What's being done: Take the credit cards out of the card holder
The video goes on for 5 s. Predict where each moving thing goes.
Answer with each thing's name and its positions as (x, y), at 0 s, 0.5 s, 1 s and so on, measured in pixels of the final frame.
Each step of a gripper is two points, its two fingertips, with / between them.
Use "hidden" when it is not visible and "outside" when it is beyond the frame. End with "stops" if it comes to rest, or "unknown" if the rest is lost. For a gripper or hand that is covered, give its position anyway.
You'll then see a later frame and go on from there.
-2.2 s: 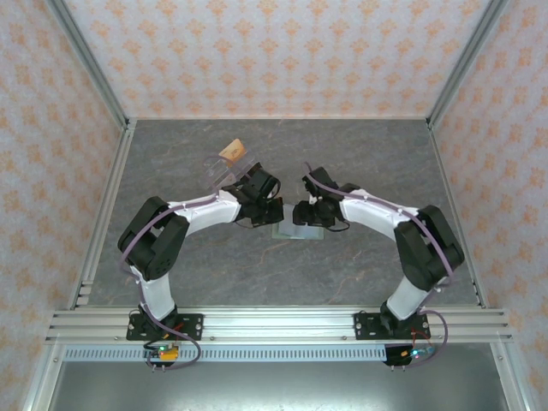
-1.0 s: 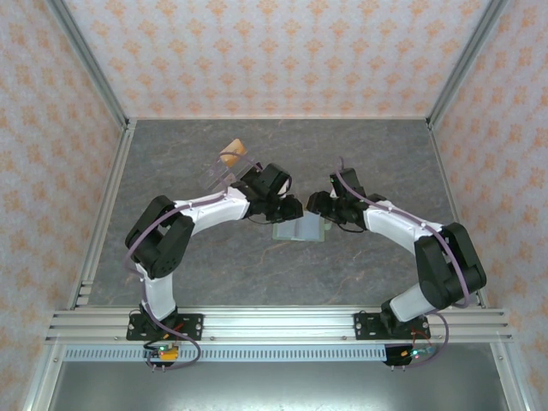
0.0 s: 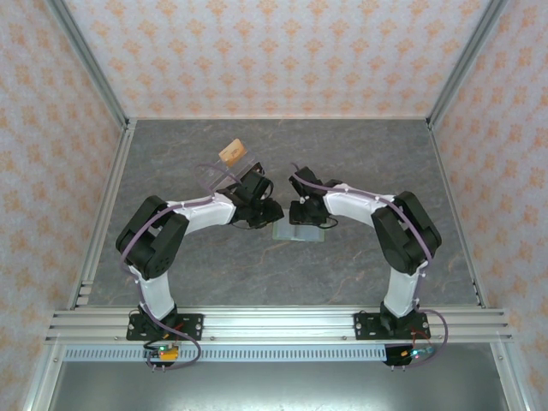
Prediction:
robot's left gripper: (274, 220)/(281, 216) (277, 220)/(283, 217) (278, 223)/(283, 220) (282, 221)/(288, 218) (286, 220)/(286, 220) (295, 221)/(303, 218) (309, 224)/(321, 220) (285, 213)/(297, 207) (271, 218)/(284, 212) (276, 221)/(285, 217) (282, 225)/(288, 222)
robot's right gripper: (296, 220)/(306, 220) (297, 220)/(306, 220) (297, 220)/(306, 220) (298, 220)/(306, 220) (298, 220)/(307, 220) (316, 204)/(327, 207) (332, 198)/(342, 203) (309, 207)/(319, 210) (297, 219)/(309, 219) stops

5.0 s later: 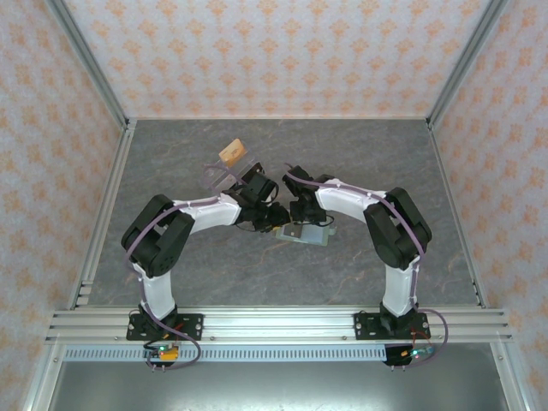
black credit card: (293, 225) (293, 225) (293, 225) (293, 225) (295, 223) (300, 223) (305, 225) (311, 226) stops
robot's left gripper: (282, 225)/(288, 222) (282, 228)/(290, 224) (284, 227)/(285, 227) (282, 225)/(282, 225) (293, 223)/(299, 221) (309, 223)/(321, 218) (295, 221)/(306, 215) (297, 222)/(305, 218) (300, 222)/(306, 219) stops
robot's right gripper: (301, 221)/(309, 220) (301, 221)/(309, 220) (302, 221)/(309, 220) (298, 220)/(313, 220) (320, 203)/(336, 208) (328, 198)/(343, 204) (319, 204)/(330, 207) (313, 212)/(324, 215) (315, 216)/(327, 219) stops

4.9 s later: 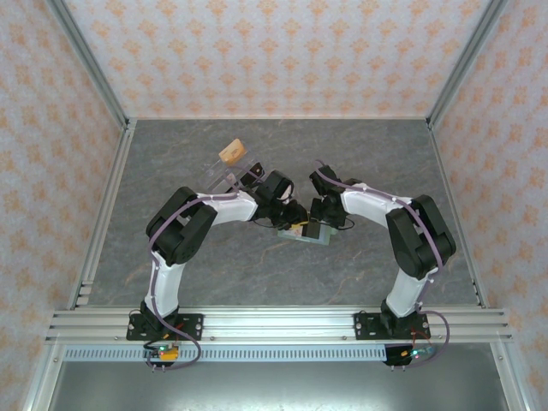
black credit card: (312, 226) (313, 226) (314, 226) (310, 225) (302, 224) (301, 224) (298, 223) (288, 213) (269, 188) (254, 169) (252, 173)
robot's left gripper: (303, 224)/(307, 222) (305, 224)/(307, 223) (305, 224)/(307, 223) (301, 223)/(301, 222) (293, 222)/(293, 222) (292, 223)/(296, 221) (294, 221)/(295, 220) (279, 216)/(279, 216) (258, 184)/(258, 184) (248, 155)/(248, 155) (251, 162)/(251, 162)
robot's right gripper: (316, 219)/(326, 222) (317, 219)/(325, 221) (316, 219)/(324, 221) (313, 217)/(323, 220) (306, 218)/(314, 220) (304, 220)/(310, 222) (304, 220)/(311, 222) (304, 219)/(312, 221) (300, 207)/(319, 213) (304, 200)/(329, 208) (303, 201)/(328, 208)

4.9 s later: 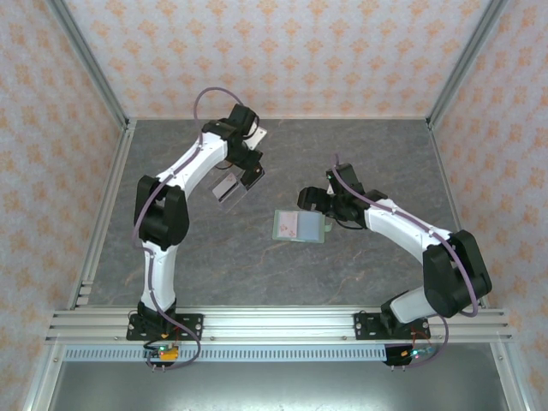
robot's left gripper: (250, 163)/(250, 163) (250, 163)/(250, 163) (250, 168)/(250, 168) (248, 163)/(252, 166) (237, 159)/(252, 163) (240, 184)/(257, 182) (250, 203)/(267, 199) (272, 210)/(279, 208) (278, 220)/(280, 220) stops
robot's right gripper: (303, 201)/(328, 208) (303, 201)/(327, 208) (301, 203)/(325, 210) (301, 203)/(325, 210) (301, 203)/(322, 209) (288, 216)/(299, 217) (292, 220)/(301, 223) (296, 219)/(302, 221) stops

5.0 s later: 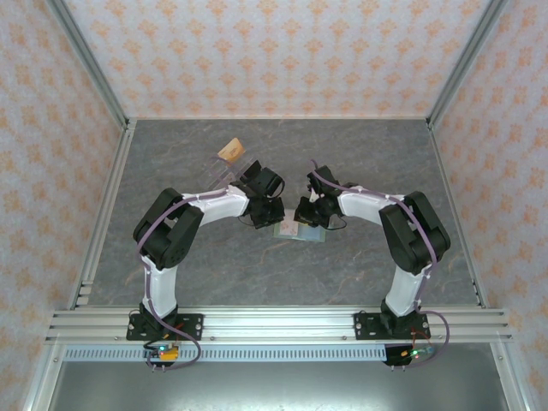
pink credit card: (289, 223) (289, 222) (289, 222) (293, 221) (295, 222) (295, 221) (295, 221) (306, 220) (308, 202) (302, 183) (295, 172)
robot's left gripper: (278, 221)/(279, 221) (278, 221)/(279, 221) (278, 221)/(279, 221) (277, 221)/(280, 220) (278, 221)/(280, 220) (285, 220)/(285, 220) (288, 220)/(288, 220) (288, 220)/(288, 220) (281, 208)/(291, 205) (279, 189)/(293, 179) (289, 175)/(293, 170)
robot's right gripper: (297, 220)/(300, 221) (295, 220)/(299, 222) (297, 220)/(298, 220) (302, 218)/(302, 218) (305, 219)/(305, 219) (305, 219)/(305, 219) (300, 218)/(302, 219) (305, 216)/(306, 217) (319, 203)/(319, 203) (308, 177)/(308, 177) (303, 172)/(303, 172)

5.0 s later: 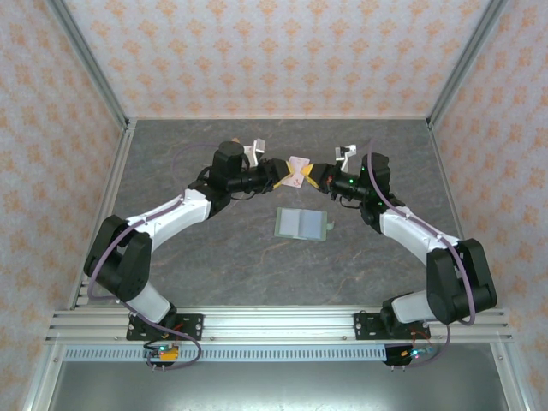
pink credit card: (295, 172) (272, 176) (248, 180) (224, 183) (224, 184) stops
robot's left gripper: (289, 175)/(293, 171) (282, 173)/(282, 173) (235, 167)/(235, 167) (212, 172)/(212, 172) (220, 177)/(221, 177) (224, 177)/(224, 177) (226, 179)/(226, 179) (221, 176)/(229, 182) (220, 166)/(236, 168) (251, 193)/(266, 191) (271, 217)/(284, 216)
robot's right gripper: (303, 172)/(303, 172) (305, 175)/(311, 184) (316, 186)/(334, 198) (316, 186)/(337, 199) (315, 186)/(337, 200) (312, 185)/(333, 199) (311, 185)/(331, 199) (310, 186)/(329, 200) (299, 196)/(319, 204) (310, 214)/(326, 218) (311, 216)/(325, 219)

